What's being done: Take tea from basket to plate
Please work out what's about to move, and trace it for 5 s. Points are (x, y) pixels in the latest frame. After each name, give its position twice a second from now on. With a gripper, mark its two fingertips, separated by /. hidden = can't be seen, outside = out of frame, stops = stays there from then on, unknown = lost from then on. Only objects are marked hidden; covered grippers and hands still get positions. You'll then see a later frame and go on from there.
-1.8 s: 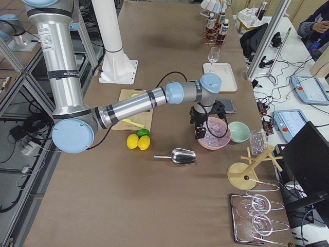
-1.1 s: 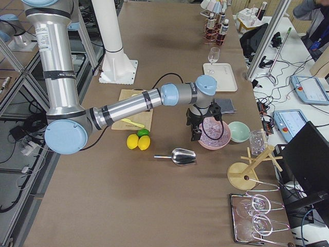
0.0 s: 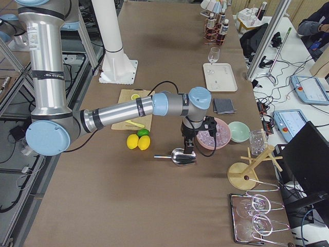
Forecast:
robot's left gripper: outside outside outside outside outside outside outside outside (218, 0)/(228, 1) (218, 2)/(229, 2) (219, 3)/(226, 3)
robot's right gripper: (184, 137)/(186, 153) (184, 137)/(186, 153) (184, 136)/(186, 152) (184, 135)/(186, 151) (185, 135)/(187, 151) (188, 135)/(189, 150) stops

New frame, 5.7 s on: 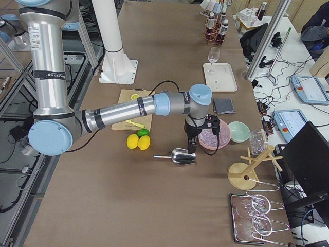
tea bottle with white cap: (222, 32) (213, 28) (204, 24) (196, 22) (191, 27) (187, 33) (184, 43) (181, 52) (180, 58) (180, 59) (182, 60)
copper wire basket: (215, 29) (206, 25) (197, 20) (190, 18) (185, 23) (180, 29) (177, 38) (174, 48) (173, 53) stops
tea bottle with white cap: (210, 26) (201, 20) (193, 15) (185, 12) (180, 18) (176, 24) (173, 34) (169, 45) (167, 51) stops
tea bottle with white cap: (220, 25) (211, 19) (203, 14) (196, 11) (192, 15) (189, 20) (186, 30) (183, 41) (181, 46) stops
robot's left gripper: (219, 3)/(222, 4) outside outside outside outside (185, 0)/(189, 0) (182, 10)/(185, 10) (175, 23)/(178, 22) (174, 26)/(177, 25) (174, 28)/(177, 27) (174, 29)/(177, 28)

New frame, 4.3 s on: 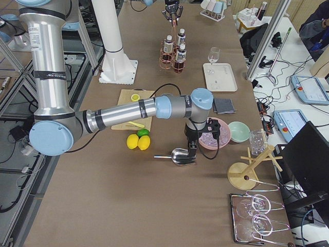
tea bottle with white cap: (180, 59) (181, 59) (183, 60) (182, 61) (179, 63) (176, 65) (178, 66) stops
copper wire basket: (173, 53) (173, 54) (174, 56) (172, 57) (170, 59) (167, 60) (169, 63) (171, 65) stops
tea bottle with white cap: (167, 51) (168, 53) (168, 54) (167, 56) (165, 57) (163, 58) (164, 60) stops
tea bottle with white cap: (180, 44) (179, 45) (179, 47) (177, 49) (175, 50) (174, 51) (174, 53) stops
robot's left gripper: (174, 27)/(177, 26) (174, 29)/(177, 28) (174, 29)/(177, 28) (174, 32)/(177, 31) (173, 34)/(176, 33) (171, 36)/(174, 35) stops
robot's right gripper: (189, 141)/(190, 156) (190, 140)/(191, 155) (191, 128)/(193, 143) (196, 103)/(195, 117) (200, 80)/(197, 93) (200, 71)/(195, 82) (201, 63)/(195, 73) (201, 58)/(194, 67) (193, 50)/(185, 58) (185, 52)/(177, 59) (185, 55)/(179, 60)

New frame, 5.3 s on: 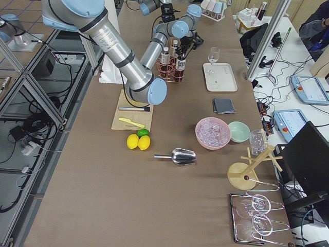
tea bottle with white cap: (180, 67) (180, 64) (180, 61) (178, 57) (177, 54) (183, 55) (198, 58) (211, 62) (215, 67) (220, 72) (221, 74)
copper wire basket: (171, 65) (171, 65) (171, 65) (171, 65) (171, 65) (171, 65) (171, 65) (172, 62) (176, 53) (180, 43) (183, 37)
tea bottle with white cap: (164, 62) (165, 62) (165, 62) (165, 62) (164, 62) (164, 62) hidden hidden hidden (177, 35) (178, 34)
tea bottle with white cap: (174, 55) (174, 55) (174, 55) (174, 55) (174, 55) (174, 55) hidden hidden hidden (188, 31) (189, 31)
robot's left gripper: (170, 37)/(174, 37) (170, 37)/(174, 37) (170, 37)/(174, 36) (171, 37)/(174, 37) (171, 37)/(174, 36) (171, 37)/(174, 36) (171, 37)/(174, 36) (171, 35)/(174, 34) (173, 28)/(176, 28) (180, 17)/(183, 17) (185, 8)/(188, 7)
robot's right gripper: (184, 55)/(179, 59) (182, 56)/(179, 58) (181, 51)/(179, 54) (178, 42)/(175, 44) (176, 41)/(173, 43) (184, 41)/(182, 44) (199, 42)/(197, 45) (214, 50)/(213, 53) (220, 58)/(219, 61) (223, 62)/(222, 65) (225, 63)/(224, 67)

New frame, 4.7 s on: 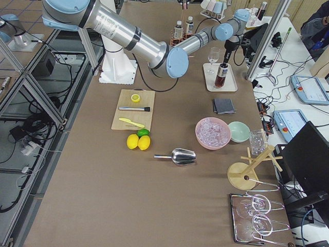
copper wire basket: (182, 38) (183, 37) (182, 36) (183, 35) (184, 33) (187, 30) (199, 23) (208, 20) (210, 20) stops
tea bottle with white cap: (177, 35) (178, 34) (177, 33) (178, 31) (181, 28) (185, 26) (196, 20) (203, 18) (205, 18) stops
tea bottle with white cap: (188, 31) (190, 30) (191, 30) (192, 29) (195, 27) (198, 25) (207, 21) (214, 16) stops
robot's left gripper: (183, 12)/(186, 11) (185, 7)/(188, 7) (185, 8)/(188, 7) (185, 8)/(188, 7) (188, 6)/(191, 5) outside outside outside outside stops
robot's right gripper: (224, 63)/(223, 66) (224, 63)/(224, 66) (223, 62)/(223, 65) (224, 58)/(222, 65) (223, 54)/(222, 63) (212, 75)/(213, 87) (199, 110)/(200, 125) (193, 140)/(193, 158) (188, 149)/(189, 167) (187, 151)/(187, 169) (187, 152)/(187, 170)

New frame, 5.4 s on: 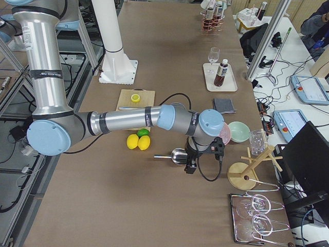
tea bottle with white cap: (208, 19) (207, 20) (207, 21) (206, 22) (206, 23) stops
tea bottle with white cap: (217, 15) (217, 17) (216, 18) (215, 19) (215, 21) stops
robot's left gripper: outside outside outside outside outside outside outside outside (194, 2)/(200, 2) (187, 7)/(190, 10) (185, 5)/(186, 9)
robot's right gripper: (187, 151)/(187, 170) (186, 152)/(186, 170) (186, 152)/(186, 171) (186, 152)/(186, 170) (186, 151)/(186, 170) (186, 151)/(186, 170) (186, 151)/(186, 170) (187, 151)/(187, 169) (187, 150)/(187, 168) (187, 148)/(188, 167) (188, 143)/(189, 162)

